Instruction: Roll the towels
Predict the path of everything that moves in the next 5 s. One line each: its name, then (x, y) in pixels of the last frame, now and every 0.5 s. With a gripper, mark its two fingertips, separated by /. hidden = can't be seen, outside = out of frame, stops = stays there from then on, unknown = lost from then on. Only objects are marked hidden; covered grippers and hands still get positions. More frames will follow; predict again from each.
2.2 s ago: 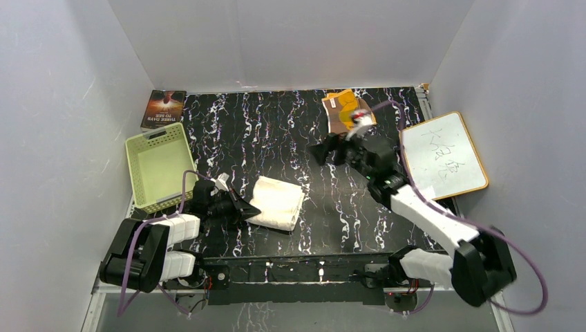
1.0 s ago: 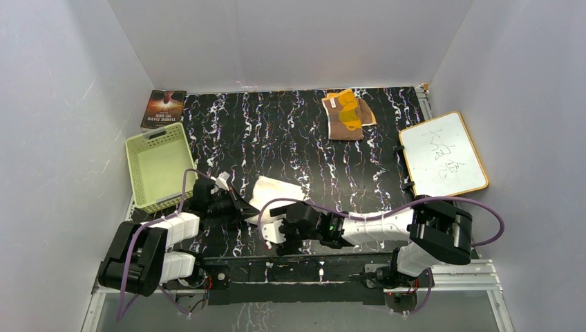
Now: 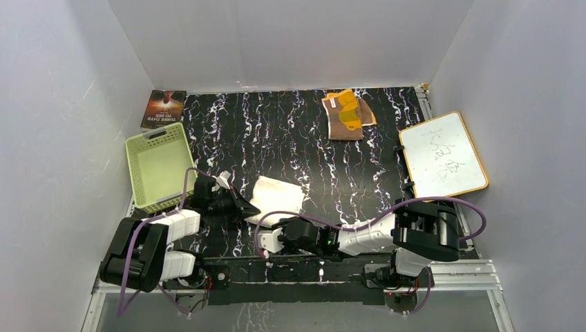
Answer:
white towel: (276, 204) (274, 195) (281, 191) stops
robot's left gripper: (258, 211)/(259, 210) (248, 188)/(255, 182) (249, 193)/(257, 187) (258, 198)/(265, 190) (268, 201)/(272, 198) (266, 198)/(269, 196) (265, 199)/(270, 196) stops
robot's right gripper: (281, 227)/(280, 220) (283, 212)/(284, 208) (286, 195)/(288, 193) (286, 200)/(287, 200) (288, 205)/(290, 205) (288, 165)/(306, 158) (264, 207)/(278, 182) (277, 211)/(284, 191) (275, 212)/(282, 192) (277, 217)/(283, 199) (283, 214)/(285, 207)

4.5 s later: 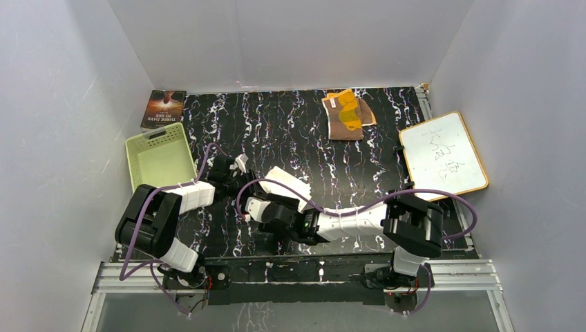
robot's left gripper: (265, 201)/(270, 198) (263, 203)/(270, 199) (250, 178)/(262, 171) (262, 189)/(273, 181) (274, 186)/(283, 178) (274, 178)/(286, 172) (270, 174)/(286, 170) (270, 172)/(279, 172) (270, 176)/(276, 176) stops
robot's right gripper: (279, 217)/(283, 200) (283, 212)/(285, 206) (287, 197)/(291, 193) (292, 195)/(295, 195) (293, 197)/(295, 197) (294, 198)/(296, 198) (295, 198)/(298, 198) (296, 198)/(299, 198) (292, 199)/(298, 197) (287, 190)/(297, 180) (280, 205)/(288, 191)

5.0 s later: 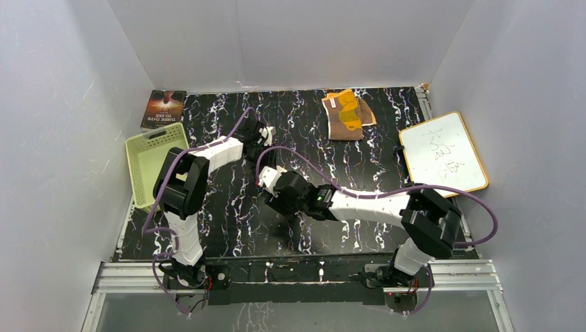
white towel: (287, 190) (287, 190) (286, 189) (289, 182) (295, 179) (296, 178) (296, 178) (291, 174) (264, 154) (200, 133) (162, 145)
robot's left gripper: (270, 176)/(276, 176) (270, 176)/(276, 176) (269, 176)/(279, 176) (245, 157)/(263, 153) (263, 177)/(277, 171) (283, 178)/(296, 171) (287, 180)/(295, 173) (288, 174)/(294, 168) (260, 151)/(264, 149) (187, 133)/(189, 129) (155, 149)/(154, 145)
robot's right gripper: (280, 205)/(288, 192) (285, 205)/(290, 196) (288, 197)/(292, 193) (294, 189)/(297, 187) (301, 185)/(302, 185) (300, 183)/(302, 185) (301, 183)/(302, 185) (299, 182)/(304, 185) (306, 161)/(317, 163) (306, 162)/(317, 165) (304, 170)/(314, 172)

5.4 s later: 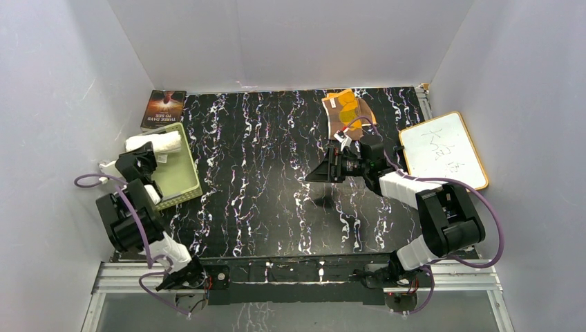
white towel: (154, 143) (163, 139) (166, 144) (166, 144) (166, 144) (166, 144) (166, 144) (166, 144) (166, 145) (165, 153) (167, 164)
light green plastic basket: (162, 167) (166, 165) (168, 164) (168, 164) (168, 164) (168, 164) (168, 164) (168, 164) (168, 165) (174, 170) (184, 176)
robot's left gripper: (149, 146)/(148, 142) (159, 143)/(158, 138) (162, 156)/(157, 132) (158, 151)/(158, 130) (167, 154)/(167, 153) (173, 167)/(173, 167) (170, 168)/(171, 167) (171, 168)/(171, 167) (172, 170)/(172, 169) (177, 174)/(177, 173) (180, 174)/(181, 174)
robot's right gripper: (305, 177)/(315, 179) (306, 179)/(315, 180) (306, 179)/(315, 180) (306, 179)/(315, 180) (304, 180)/(315, 179) (235, 163)/(254, 149) (208, 173)/(225, 162) (186, 183)/(203, 171) (194, 180)/(206, 172) (204, 175)/(211, 170) (222, 171)/(224, 170)

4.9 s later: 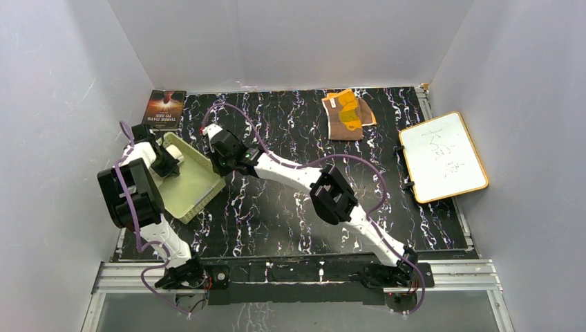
white towel: (163, 166) (179, 160) (195, 153) (203, 148) (205, 144) (207, 142) (208, 142) (205, 146) (200, 152) stops
light green plastic basket: (180, 177) (194, 174) (208, 172) (215, 169) (219, 165) (219, 164) (217, 165) (214, 168) stops
robot's left gripper: (178, 174)/(178, 173) (193, 179)/(193, 178) (190, 179)/(190, 178) (190, 168)/(190, 167) (194, 157)/(194, 156) (197, 157)/(202, 151) (208, 164)/(208, 163) (217, 158)/(218, 158) (205, 167)/(206, 167) (194, 173)/(195, 172) (187, 168)/(187, 167)
robot's right gripper: (216, 170)/(218, 169) (243, 172)/(244, 171) (246, 173)/(248, 172) (250, 173)/(251, 172) stops

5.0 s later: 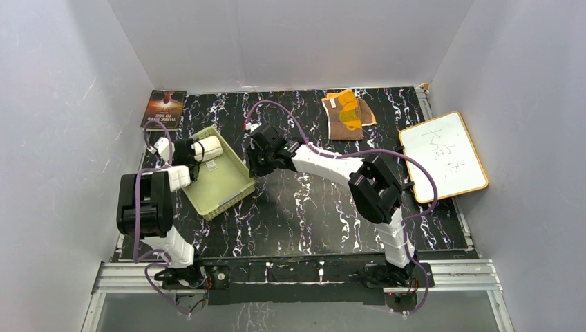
white towel: (200, 152) (201, 151) (201, 151) (201, 153) (202, 155) (202, 156) (202, 157) (225, 131) (217, 115) stops
light green plastic basket: (212, 172) (214, 171) (214, 171) (213, 171) (213, 172) (212, 172) (212, 172) (226, 146) (216, 130) stops
robot's left gripper: (187, 168)/(187, 167) (187, 164)/(188, 163) (197, 169)/(205, 161) (184, 144)/(195, 139) (192, 160)/(202, 155) (189, 158)/(201, 152) (180, 141)/(201, 130) (179, 148)/(201, 137) (183, 154)/(206, 143) (189, 147)/(211, 138) (234, 152)/(252, 145)
robot's right gripper: (252, 175)/(253, 174) (252, 173)/(253, 172) (252, 173)/(254, 172) (253, 174)/(254, 173) (254, 174)/(255, 174) (254, 174)/(255, 174) (253, 173)/(255, 173) (259, 161)/(260, 161) (237, 146)/(244, 148) (273, 123)/(293, 123) (328, 124)/(344, 122)

